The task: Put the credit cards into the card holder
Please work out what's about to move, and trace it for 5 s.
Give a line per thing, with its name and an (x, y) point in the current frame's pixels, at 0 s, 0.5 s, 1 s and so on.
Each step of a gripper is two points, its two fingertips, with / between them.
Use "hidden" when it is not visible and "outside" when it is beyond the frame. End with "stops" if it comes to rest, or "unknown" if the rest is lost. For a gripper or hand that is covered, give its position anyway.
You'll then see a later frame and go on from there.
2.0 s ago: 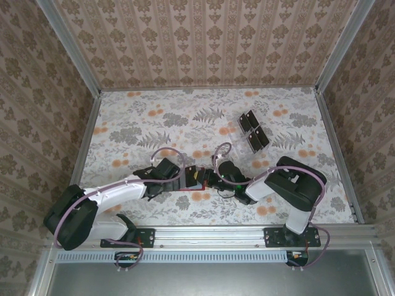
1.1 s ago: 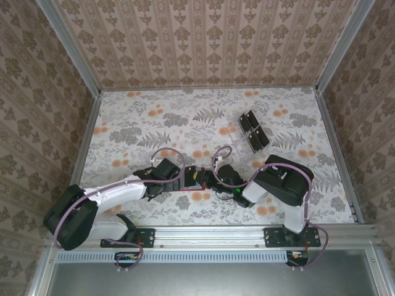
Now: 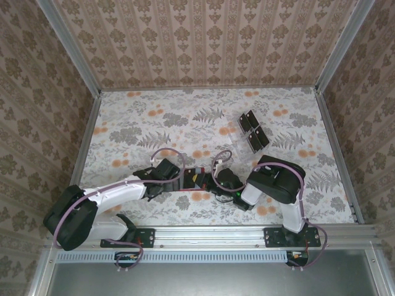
black credit card: (189, 178) (188, 178) (189, 178) (188, 178) (183, 178) (180, 179) (180, 178) (179, 178) (175, 178) (176, 178) (180, 177)
robot's left gripper: (151, 182)/(173, 181) (151, 182)/(173, 181) (151, 182)/(173, 181) (151, 182)/(173, 181) (150, 182)/(172, 181) (143, 176)/(164, 172) (138, 185)/(160, 180) (139, 187)/(160, 182) (140, 187)/(161, 182) (140, 187)/(161, 182) (142, 182)/(163, 177)
robot's right gripper: (194, 178)/(194, 178) (193, 177)/(193, 178) (193, 178)/(193, 178) (192, 178)/(192, 178) (187, 178)/(187, 178) (181, 172)/(190, 176) (188, 172)/(190, 172) (188, 176)/(190, 175) (182, 176)/(184, 176) (183, 176)/(187, 176) (194, 175)/(197, 175)

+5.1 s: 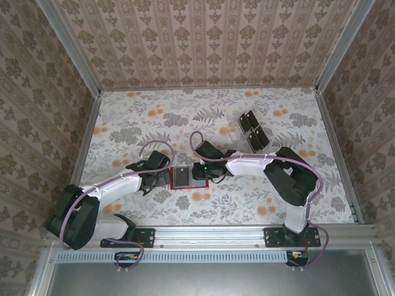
robot's left gripper: (142, 181)/(164, 177) (143, 182)/(164, 178) (144, 182)/(165, 177) (144, 181)/(165, 177) (143, 176)/(165, 170) (151, 172)/(170, 166) (162, 174)/(180, 168) (165, 173)/(183, 168) (170, 170)/(188, 165) (189, 163)/(206, 160) (196, 167)/(213, 164)
robot's right gripper: (195, 175)/(198, 175) (190, 170)/(191, 170) (186, 170)/(188, 170) (183, 171)/(184, 171) (185, 165)/(194, 164) (206, 170)/(216, 169) (210, 170)/(216, 170) (212, 170)/(212, 170) (210, 171)/(210, 171) (210, 171)/(210, 171) (219, 166)/(225, 167)

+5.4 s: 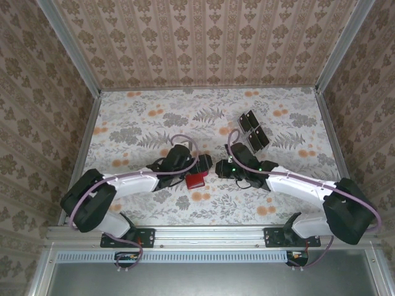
robot's left gripper: (192, 164)/(209, 160) (171, 160)/(188, 154) (160, 183)/(179, 178) (166, 184)/(185, 182) (171, 182)/(190, 181) stops
robot's right gripper: (216, 168)/(218, 168) (203, 167)/(204, 167) (193, 168)/(193, 168) (193, 171)/(193, 171) (192, 171)/(193, 171) (192, 165)/(196, 165) (203, 163)/(210, 162) (206, 165)/(210, 164) (207, 166)/(210, 165) stops

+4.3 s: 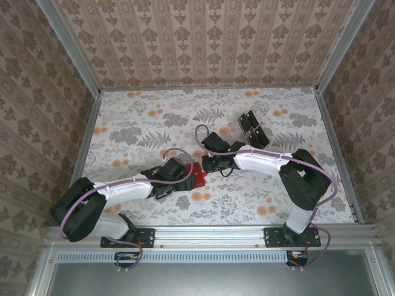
robot's left gripper: (169, 182)/(190, 181) (169, 182)/(190, 181) (169, 182)/(190, 181) (169, 182)/(190, 181) (169, 182)/(189, 181) (169, 182)/(189, 181) (169, 182)/(189, 181) (169, 182)/(189, 181) (169, 182)/(189, 181) (169, 182)/(189, 181) (151, 180)/(171, 175)
robot's right gripper: (206, 166)/(210, 165) (207, 168)/(212, 167) (209, 168)/(210, 168) (204, 166)/(204, 166) (199, 171)/(199, 171) (197, 171)/(197, 171) stops

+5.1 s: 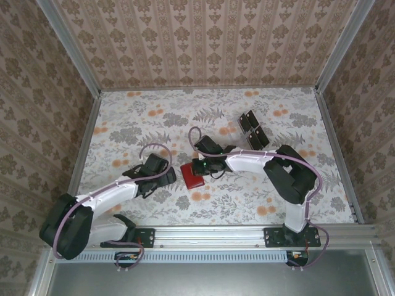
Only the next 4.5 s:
robot's left gripper: (150, 181)/(170, 175) (150, 179)/(170, 173) (150, 178)/(170, 172) (145, 170)/(166, 164) (115, 140)/(138, 133) (110, 144)/(133, 142) (116, 142)/(138, 141) (117, 142)/(139, 141) stops
robot's right gripper: (194, 172)/(194, 172) (192, 174)/(192, 174) (188, 174)/(193, 173) (182, 164)/(196, 161) (243, 117)/(266, 122) (282, 129)/(305, 138) (284, 141)/(306, 149) (277, 135)/(299, 141) (270, 131)/(292, 134) (267, 130)/(289, 132)

